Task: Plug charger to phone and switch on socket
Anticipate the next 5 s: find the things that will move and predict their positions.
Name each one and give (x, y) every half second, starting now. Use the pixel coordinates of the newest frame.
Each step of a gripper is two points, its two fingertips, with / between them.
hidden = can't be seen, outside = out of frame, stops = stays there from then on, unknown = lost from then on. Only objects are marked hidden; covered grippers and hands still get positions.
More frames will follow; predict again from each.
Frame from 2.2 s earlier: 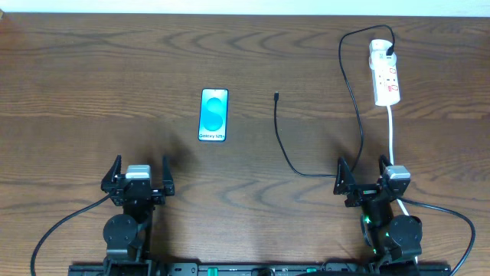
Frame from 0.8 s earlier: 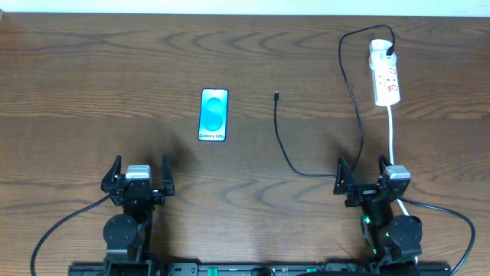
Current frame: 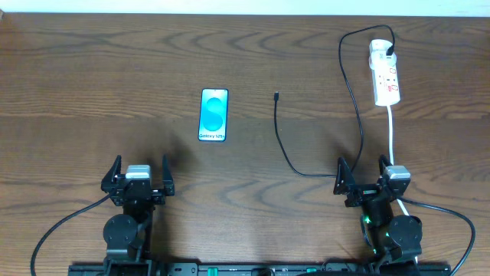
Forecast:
robot's left gripper: (121, 156)/(163, 157) (121, 156)/(163, 157) (121, 156)/(163, 157) (121, 156)/(163, 157) (121, 156)/(163, 157) (121, 157)/(163, 157) (121, 157)/(163, 157) (112, 148)/(157, 147) (115, 128)/(162, 130) (120, 118)/(166, 122) (141, 96)/(183, 102)
robot's right gripper: (341, 159)/(379, 156) (341, 159)/(379, 156) (341, 159)/(379, 156) (341, 159)/(379, 156) (341, 158)/(379, 156) (342, 158)/(380, 156) (343, 158)/(382, 154) (348, 155)/(391, 151) (354, 154)/(398, 149) (354, 137)/(399, 132) (332, 114)/(373, 105)

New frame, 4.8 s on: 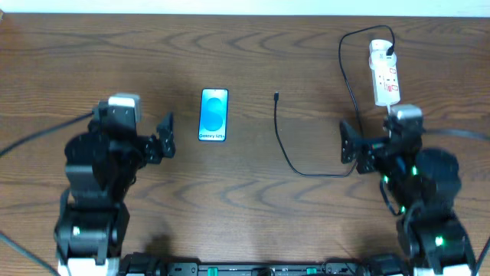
blue-screen smartphone: (214, 115) (214, 115) (214, 115) (214, 115) (214, 115) (214, 115) (214, 115) (215, 114) (214, 113) (198, 102) (205, 96)
robot's left gripper: (127, 106)/(172, 112) (158, 90)/(197, 92) (170, 94)/(206, 95) (188, 105)/(222, 105) (193, 113)/(226, 112) (201, 116)/(233, 115) (201, 115)/(232, 115) (204, 113)/(228, 113) (203, 115)/(228, 115) (183, 96)/(208, 84) (201, 104)/(211, 77)
robot's right gripper: (342, 122)/(386, 115) (323, 103)/(362, 95) (306, 94)/(343, 83) (303, 100)/(338, 89) (304, 109)/(339, 99) (304, 110)/(339, 100) (303, 111)/(337, 101) (302, 111)/(336, 102) (301, 108)/(335, 99) (300, 96)/(334, 92) (259, 89)/(289, 86)

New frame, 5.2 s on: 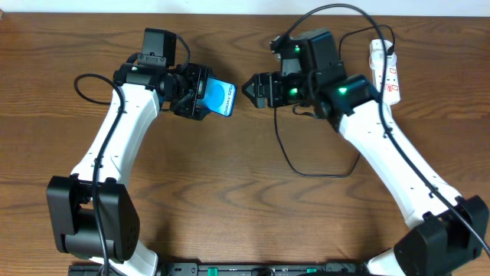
blue-screen smartphone: (211, 94) (213, 95) (214, 95) (215, 95) (215, 95) (215, 95) (215, 95) (215, 95) (215, 95) (214, 95) (235, 89)
robot's right gripper: (244, 89)/(270, 85) (225, 95)/(244, 94) (221, 91)/(235, 91) (218, 91)/(229, 91) (219, 91)/(228, 91) (221, 91)/(226, 91) (220, 91)/(227, 91) (221, 91)/(227, 91) (223, 91)/(225, 91) (223, 91)/(223, 91) (228, 89)/(228, 89)

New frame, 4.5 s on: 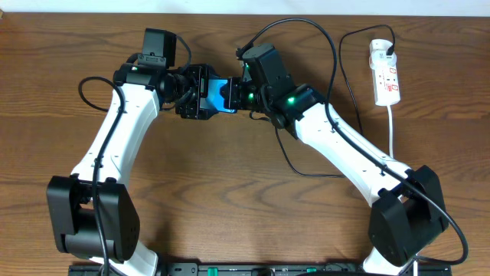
blue-screen smartphone: (214, 95) (235, 89) (252, 76) (260, 52) (251, 26) (245, 18) (234, 25) (233, 27) (232, 29) stops
robot's left gripper: (218, 108)/(220, 79) (219, 109)/(222, 77) (218, 102)/(225, 65) (231, 75)/(246, 51) (234, 57)/(245, 36) (229, 40)/(240, 20) (226, 26)/(236, 7) (227, 22)/(232, 6) (227, 20)/(229, 11) (228, 14)/(228, 12) (224, 11)/(225, 9)
robot's right gripper: (223, 91)/(223, 91) (228, 89)/(228, 89) (250, 76)/(251, 76) (267, 48)/(268, 48) (265, 25)/(265, 25) (262, 15)/(262, 16) (241, 27)/(241, 27) (242, 30)/(242, 30) (242, 34)/(242, 34) (244, 38)/(244, 38) (240, 42)/(245, 50)

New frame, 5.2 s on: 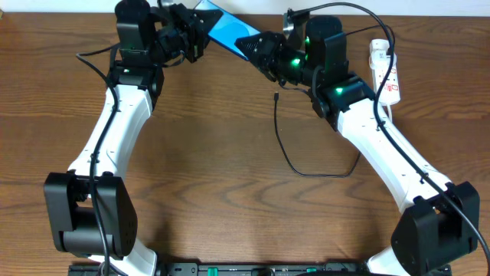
blue-screen smartphone: (227, 29) (233, 53) (237, 80) (232, 85) (222, 87) stops
robot's left gripper: (222, 16)/(222, 14) (224, 42)/(224, 40) (233, 76)/(234, 74) (233, 76)/(233, 74) (217, 79)/(217, 77) stops
robot's right gripper: (238, 46)/(246, 54) (276, 48)/(287, 57) (295, 73)/(310, 79) (287, 85)/(301, 88) (273, 93)/(286, 95) (272, 97)/(283, 99) (271, 95)/(282, 96) (272, 97)/(281, 98) (277, 100)/(277, 100) (285, 105)/(285, 105) (274, 125)/(274, 125)

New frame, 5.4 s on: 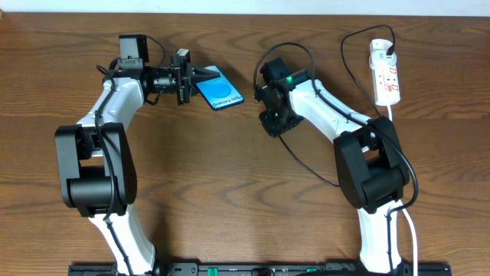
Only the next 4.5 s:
robot's left gripper: (219, 78)/(219, 77) (219, 78)/(219, 77) (219, 78)/(219, 77) (219, 78)/(219, 77) (219, 78)/(219, 77) (219, 78)/(219, 77) (219, 72)/(219, 71) (219, 68)/(219, 67) stops
robot's right gripper: (269, 132)/(279, 127) (269, 132)/(280, 129) (271, 132)/(279, 129) (274, 131)/(278, 130) (274, 131)/(274, 131) (268, 123)/(268, 123) (269, 121)/(269, 121) (266, 138)/(266, 138) (266, 141)/(266, 141) (262, 143)/(267, 142)

